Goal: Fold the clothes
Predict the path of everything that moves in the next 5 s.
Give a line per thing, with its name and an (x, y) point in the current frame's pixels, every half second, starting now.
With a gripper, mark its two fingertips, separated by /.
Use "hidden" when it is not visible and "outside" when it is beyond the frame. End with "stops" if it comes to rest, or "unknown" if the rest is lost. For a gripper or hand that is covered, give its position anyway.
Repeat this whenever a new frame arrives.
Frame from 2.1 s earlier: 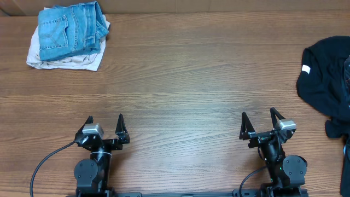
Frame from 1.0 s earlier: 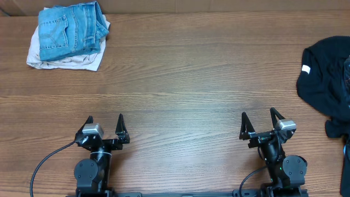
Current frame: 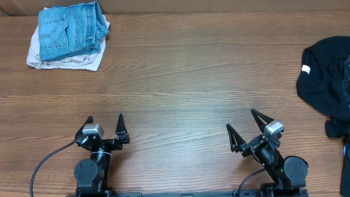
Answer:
black printed jersey: (348, 77) (348, 77) (348, 77) (348, 77) (348, 77) (348, 77) (348, 77) (348, 77) (347, 73) (320, 74) (254, 90)
robot's right gripper: (228, 125)/(251, 110) (234, 122)/(261, 104) (283, 61)/(320, 66) outside outside outside outside outside outside (297, 10)/(297, 10) (176, 31)/(176, 31)

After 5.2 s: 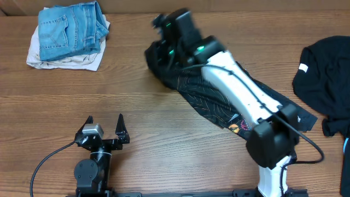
black printed jersey: (227, 96) (222, 100) (219, 100) (219, 100) (219, 100) (219, 100) (219, 100) (219, 100) (219, 100) (217, 99) (215, 101)
robot's right gripper: (144, 58)/(144, 58) (149, 70)/(170, 65) (234, 77)/(266, 84) (221, 104)/(247, 114) (214, 123)/(234, 133) (210, 120)/(227, 129) (211, 122)/(227, 130) (216, 125)/(224, 129) (228, 124)/(228, 124) (241, 111)/(242, 111) (262, 114)/(262, 114)

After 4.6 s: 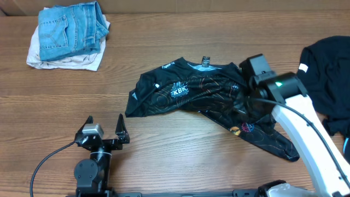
robot's left gripper: (91, 118)/(119, 114) (91, 118)/(119, 114) (108, 115)/(132, 117) (107, 122)/(133, 122) (126, 115)/(148, 110) (140, 123)/(166, 116) (143, 115)/(166, 107) (142, 120)/(162, 113) (142, 114)/(159, 109) stops
robot's right gripper: (244, 109)/(244, 109) (268, 117)/(268, 117) (279, 126)/(279, 126) (277, 122)/(278, 122) (271, 118)/(272, 119) (269, 116)/(270, 116) stops

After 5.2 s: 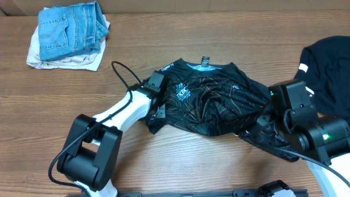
black printed jersey: (215, 103) (216, 103) (217, 102) (222, 103) (218, 105) (208, 102) (197, 99) (208, 86) (206, 59) (202, 49) (218, 70)
robot's left gripper: (145, 114)/(156, 113) (151, 106)/(152, 106) (146, 101)/(146, 101) (121, 68)/(122, 68) (78, 75)/(78, 75) (32, 59)/(32, 59) (4, 35)/(4, 35) outside outside (73, 16)/(73, 16) (99, 29)/(99, 29)
robot's right gripper: (268, 115)/(269, 115) (268, 114)/(269, 115) (270, 109)/(270, 109) (292, 82)/(292, 82) (324, 73)/(324, 73) outside outside (317, 4)/(317, 4) outside (324, 18)/(324, 18) (344, 31)/(344, 31)

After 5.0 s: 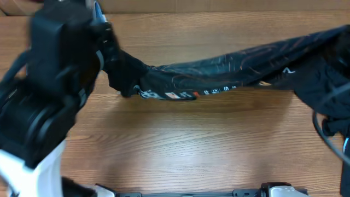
black printed jersey: (219, 71) (212, 59) (199, 41) (192, 37) stops
robot's left gripper: (96, 29)/(96, 29) outside outside (118, 42)/(130, 40) (119, 52)/(132, 49) (123, 63)/(135, 58) (131, 62)/(140, 56) (129, 60)/(135, 51) (124, 60)/(129, 50) (124, 65)/(129, 56) (124, 64)/(128, 58)
robot's right gripper: (347, 30)/(347, 31) outside outside (307, 28)/(319, 34) (276, 20)/(297, 31) (259, 31)/(279, 41) (253, 34)/(276, 45) (251, 39)/(273, 50) (251, 39)/(273, 51) (252, 37)/(272, 51) (248, 45)/(265, 56)

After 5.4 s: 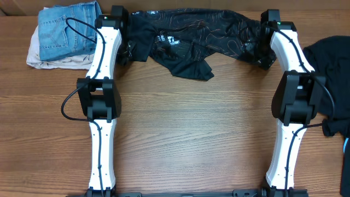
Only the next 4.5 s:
black printed jersey: (192, 37) (193, 38) (193, 38) (193, 39) (191, 39) (192, 40) (192, 41) (192, 43) (194, 48) (196, 57)
robot's left gripper: (124, 64)/(128, 58) (126, 61)/(126, 61) (124, 71)/(124, 71) (108, 66)/(119, 52) (105, 65)/(115, 52) (107, 61)/(115, 53) (112, 59)/(112, 59) (106, 50)/(106, 50) (114, 38)/(114, 38) (103, 65)/(103, 65)
robot's right gripper: (246, 54)/(260, 66) (253, 63)/(254, 63) (257, 68)/(257, 68) (264, 67)/(264, 67) (264, 64)/(264, 64) (264, 64)/(264, 64) (264, 64)/(264, 65) (279, 55)/(279, 55) (291, 64)/(291, 64) (302, 65)/(302, 66)

